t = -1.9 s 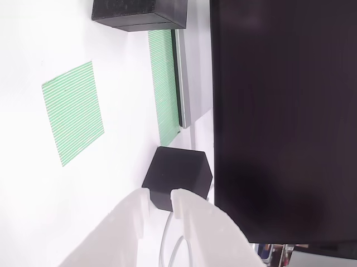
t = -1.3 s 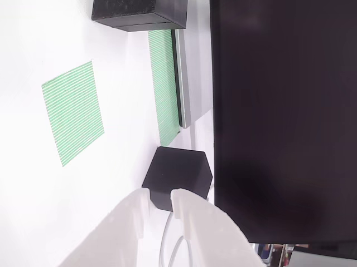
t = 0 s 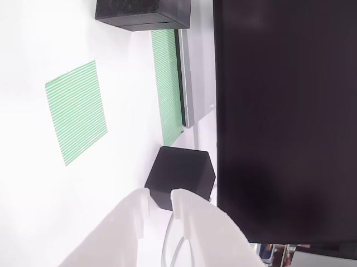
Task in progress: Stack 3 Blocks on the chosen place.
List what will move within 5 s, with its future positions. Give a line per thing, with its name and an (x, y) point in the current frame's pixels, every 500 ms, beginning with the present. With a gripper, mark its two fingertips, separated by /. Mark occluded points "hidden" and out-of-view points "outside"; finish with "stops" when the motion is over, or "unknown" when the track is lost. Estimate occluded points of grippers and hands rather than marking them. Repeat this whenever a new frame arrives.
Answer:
black cube with rounded edges: hidden hidden hidden hidden (115, 48) (240, 70) (249, 131) (249, 164) (231, 184) (220, 193) (219, 192)
black cube with seam: (144, 2) (135, 0) (113, 126) (134, 215) (149, 266) (48, 266) (14, 266) hidden hidden hidden hidden
smooth black cube: (181, 177) (171, 169) hidden hidden hidden hidden hidden hidden hidden hidden hidden
white gripper: (147, 189)/(173, 190) (147, 189)/(173, 190) (147, 189)/(173, 190) (147, 189)/(173, 190) (147, 188)/(173, 190) (147, 188)/(192, 189) (147, 188)/(286, 190) (147, 188)/(325, 190) (145, 188)/(311, 188) (143, 188)/(299, 186) (142, 187)/(298, 185)

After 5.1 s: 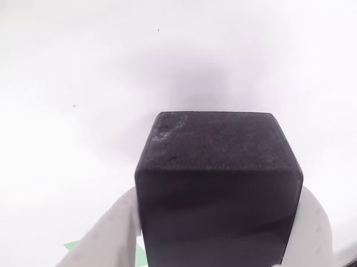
black cube with rounded edges: (219, 192) (219, 192) (219, 193) (219, 193) (223, 193) (233, 193) (196, 160) (143, 219) (129, 261) (129, 266) (129, 266)
black cube with seam: hidden (356, 117) (356, 33) (349, 29) (345, 30) (355, 33) (315, 37) (238, 87) (218, 130) (221, 143) (226, 146)
smooth black cube: hidden hidden (336, 266) (336, 266) (335, 266) (343, 266) (282, 256) (259, 264) hidden hidden hidden
white gripper: (142, 186)/(298, 185) (142, 187)/(298, 186) (142, 188)/(298, 187) (142, 188)/(298, 187) (143, 188)/(304, 188) (146, 189)/(318, 189) (147, 188)/(322, 190) (147, 188)/(322, 190) (147, 188)/(320, 191) (146, 189)/(319, 190) (147, 189)/(313, 189)

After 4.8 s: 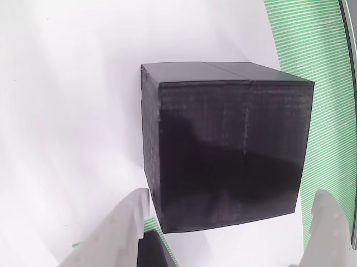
black cube with rounded edges: (129, 266) (129, 266) (123, 266) (112, 263) (84, 227) (98, 158) (142, 110) (178, 88) (188, 92) (193, 95) (198, 97)
black cube with seam: (226, 146) (225, 147) (220, 146) (220, 145) (219, 145) (219, 145) (219, 145) (219, 145) (219, 144) (221, 141) (228, 139)
smooth black cube: hidden hidden hidden (262, 266) (216, 264) (210, 237) (249, 214) (281, 207) (287, 211) (292, 212) (297, 216)
white gripper: (147, 189)/(319, 190) (146, 189)/(303, 188) (144, 189)/(295, 187) (144, 189)/(295, 187) (143, 189)/(295, 187) (143, 188)/(295, 187) (143, 188)/(295, 186) (143, 188)/(295, 186) (143, 188)/(295, 186) (144, 188)/(300, 187) (147, 189)/(317, 189)

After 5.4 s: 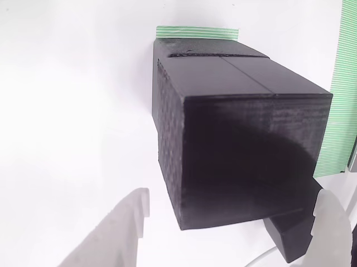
black cube with rounded edges: (209, 100) (205, 34) hidden hidden hidden hidden hidden hidden hidden hidden hidden
black cube with seam: (240, 140) (245, 63) hidden hidden hidden hidden hidden hidden hidden hidden hidden
smooth black cube: (301, 218) (259, 167) (308, 102) (356, 36) (320, 57) (284, 79) (247, 100) (263, 128) (226, 131) (222, 137) (219, 142)
white gripper: (147, 189)/(322, 190) (147, 189)/(322, 190) (147, 189)/(323, 190) (147, 189)/(324, 191) (147, 188)/(323, 190) (147, 188)/(322, 190) (147, 188)/(322, 190) (147, 189)/(322, 190) (147, 189)/(322, 190) (146, 189)/(308, 188) (145, 189)/(293, 186)

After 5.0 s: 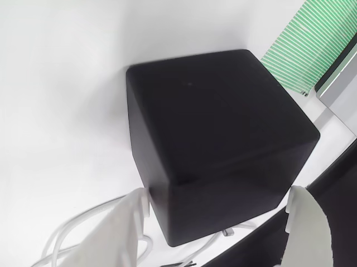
smooth black cube: (219, 142) (228, 125) (239, 132) (221, 137) (218, 151) (222, 158) (216, 156) stops
white gripper: (145, 189)/(293, 186) (147, 189)/(284, 185) (147, 188)/(306, 188) (146, 188)/(315, 189) (146, 189)/(315, 189) (145, 188)/(308, 188) (143, 188)/(297, 187) stops

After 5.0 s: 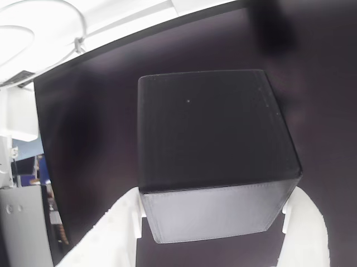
black cube with seam: hidden hidden hidden (230, 0) (226, 0) (227, 25) (235, 49) (247, 46) (252, 27) (172, 0) (122, 0)
smooth black cube: (216, 155) (216, 155) (216, 155) (216, 156) (216, 156) (217, 168) (221, 179) (230, 175) (241, 156) (174, 93) (133, 60)
white gripper: (142, 187)/(295, 186) (142, 187)/(295, 186) (142, 188)/(295, 187) (142, 188)/(295, 187) (142, 188)/(295, 187) (143, 188)/(293, 187) (144, 188)/(305, 189) (147, 189)/(339, 194) (146, 189)/(310, 189) (147, 189)/(255, 184) (147, 189)/(180, 189)

